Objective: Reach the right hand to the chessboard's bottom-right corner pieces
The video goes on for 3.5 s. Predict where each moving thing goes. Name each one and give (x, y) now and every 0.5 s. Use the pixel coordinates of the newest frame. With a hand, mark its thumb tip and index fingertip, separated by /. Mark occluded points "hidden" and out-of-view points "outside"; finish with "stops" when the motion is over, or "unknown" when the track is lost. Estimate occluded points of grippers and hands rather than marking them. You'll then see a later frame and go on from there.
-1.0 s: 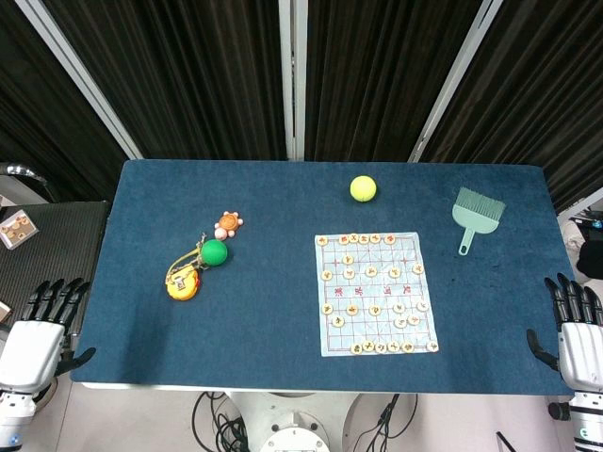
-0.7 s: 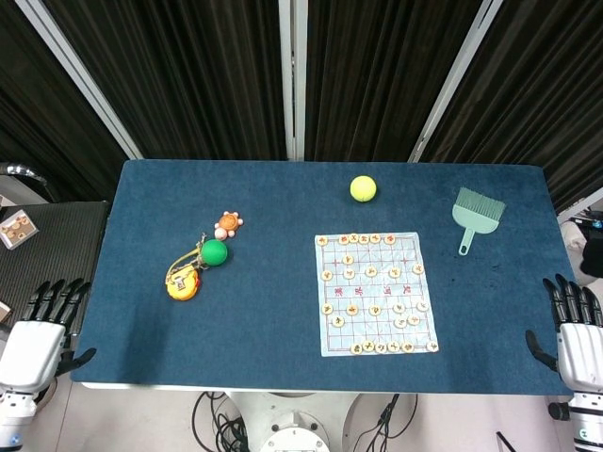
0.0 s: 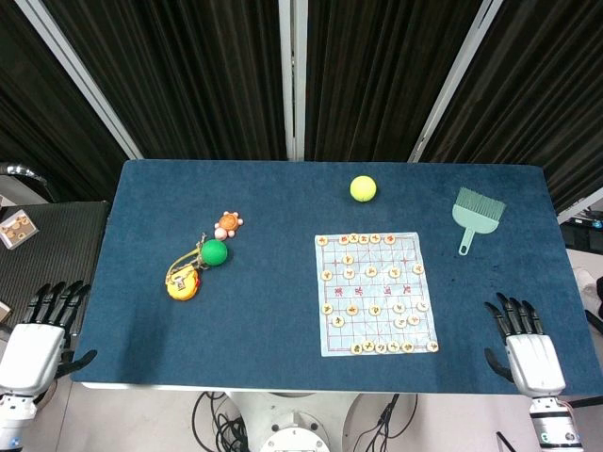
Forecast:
round wooden chess piece: (432, 347) (432, 347) (432, 347) (432, 346) (432, 345) (434, 341) (435, 333) (433, 331)
left robot hand: (96, 351)/(89, 285) (89, 357)/(81, 290) (88, 358)/(78, 291) (86, 356)/(77, 290) (85, 357)/(75, 291) (83, 358)/(72, 292) stops
right robot hand: (487, 349)/(486, 302) (452, 355)/(445, 317) (441, 350)/(434, 327) (438, 350)/(431, 331) (435, 350)/(429, 335) (436, 346)/(431, 331) (437, 339)/(432, 325) (435, 337)/(431, 323)

